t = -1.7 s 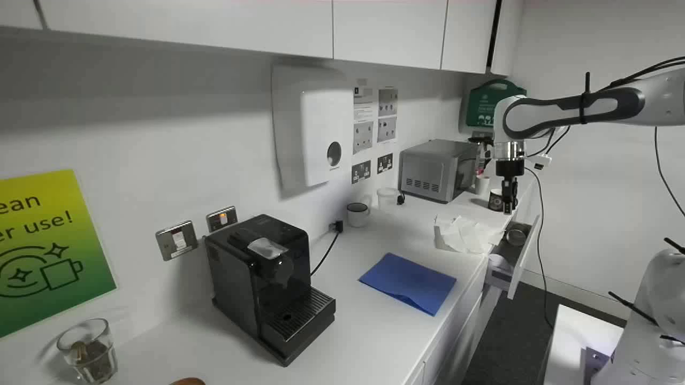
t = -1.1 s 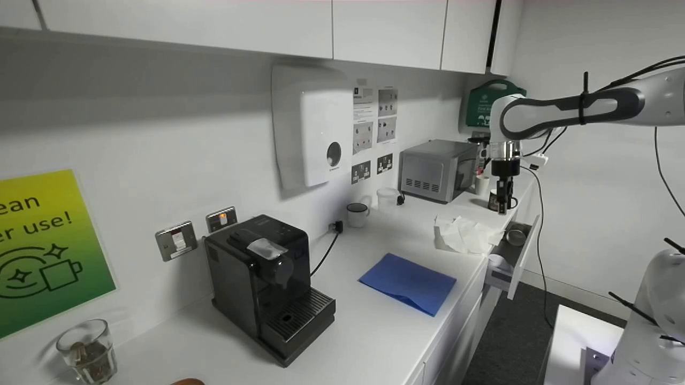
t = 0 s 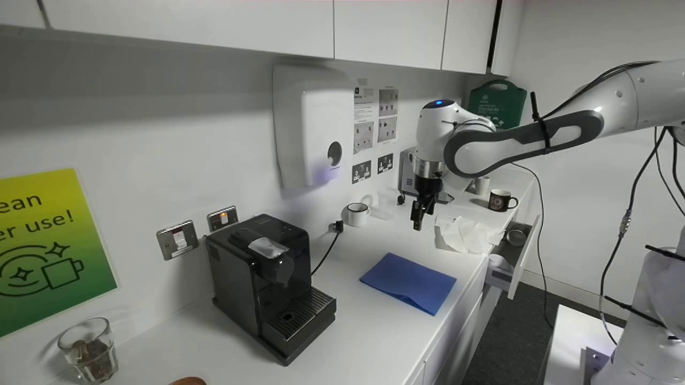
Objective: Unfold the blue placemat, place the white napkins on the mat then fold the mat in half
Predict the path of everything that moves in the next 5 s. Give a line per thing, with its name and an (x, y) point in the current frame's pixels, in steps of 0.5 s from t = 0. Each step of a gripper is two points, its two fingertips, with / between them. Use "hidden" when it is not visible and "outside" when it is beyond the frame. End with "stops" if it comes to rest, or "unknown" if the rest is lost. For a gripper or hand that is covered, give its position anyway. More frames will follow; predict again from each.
gripper: (429, 214)/(418, 229) (421, 211)/(405, 225) (424, 213)/(408, 227) (431, 233)/(408, 248) (426, 245)/(403, 264) (412, 248)/(393, 270) (405, 247)/(394, 273) (400, 252)/(394, 280) (411, 263)/(409, 292) (417, 265)/(410, 293) (419, 271)/(409, 299)

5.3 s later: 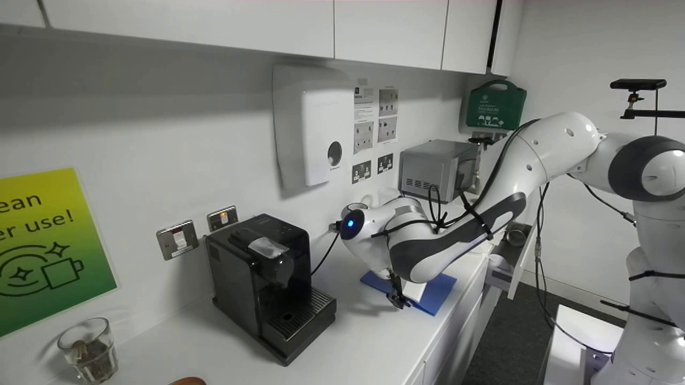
blue placemat: (408, 282) (408, 282) (408, 282) (408, 282) (408, 282) (409, 282) (411, 281) (412, 281) (412, 280) (414, 277) (427, 274)
gripper: (422, 274)/(410, 302) (422, 271)/(411, 300) (419, 272)/(409, 301) (419, 275)/(409, 304) (422, 273)/(413, 302) (425, 272)/(418, 298) (425, 280)/(422, 289) (423, 283)/(423, 283) (422, 274)/(422, 274) (434, 249)/(434, 249) (451, 241)/(451, 241)

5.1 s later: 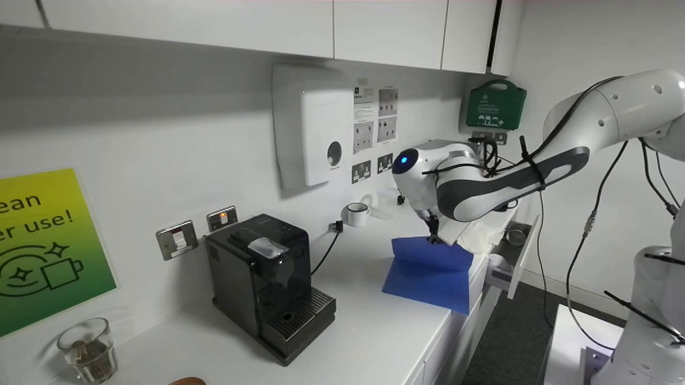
blue placemat: (429, 274) (432, 275) (429, 271) (422, 267) (418, 269) (417, 272) (416, 274) (416, 274) stops
gripper: (453, 241)/(453, 241) (455, 236)/(455, 236) (445, 228)/(445, 228) (433, 221)/(432, 221) (424, 221)/(424, 221) (416, 227)/(415, 227) (414, 230)/(414, 230) (414, 233)/(414, 234) (414, 233)/(414, 234) (414, 235)/(414, 235) (411, 241)/(411, 241)

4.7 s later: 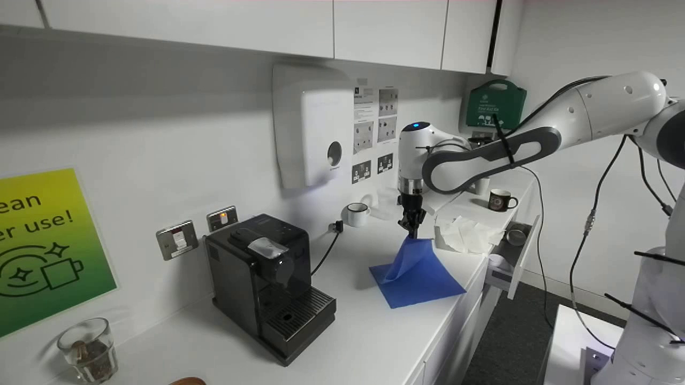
blue placemat: (416, 276) (409, 280) (400, 281) (390, 281) (386, 279) (385, 277) stops
gripper: (413, 237)/(413, 238) (409, 242)/(409, 242) (402, 245)/(402, 245) (392, 241)/(392, 241) (389, 231)/(389, 231) (393, 229)/(393, 229) (405, 233)/(405, 233) (417, 230)/(417, 229) (420, 228)/(420, 228) (419, 231)/(419, 231) (426, 237)/(414, 231)

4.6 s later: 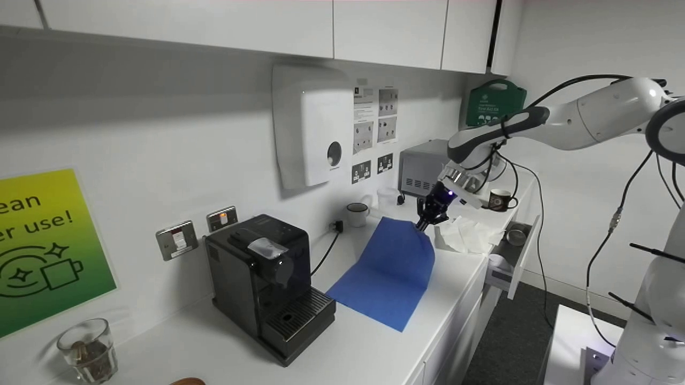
gripper: (419, 232)/(418, 231) (428, 238)/(414, 231) (432, 238)/(409, 234) (440, 224)/(417, 219) (454, 219)/(430, 216) (467, 222)/(444, 228) (470, 229)/(453, 241) (464, 229)/(457, 245) stops

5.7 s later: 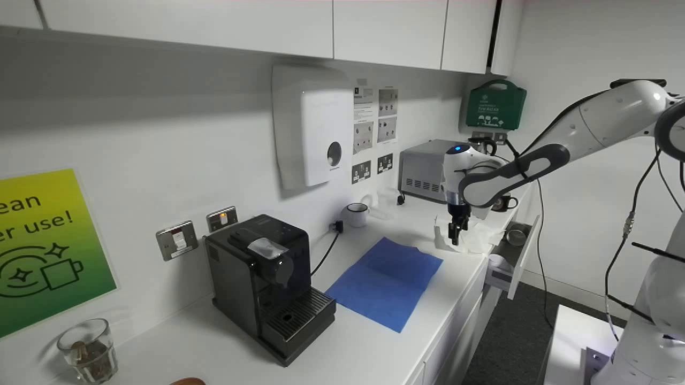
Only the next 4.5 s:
gripper: (464, 229)/(456, 243) (461, 230)/(451, 245) (457, 231)/(445, 244) (457, 234)/(443, 247) (459, 233)/(444, 246) (456, 238)/(448, 245) (453, 241)/(453, 241) (459, 230)/(458, 230) (465, 217)/(465, 217) (464, 210)/(464, 210)

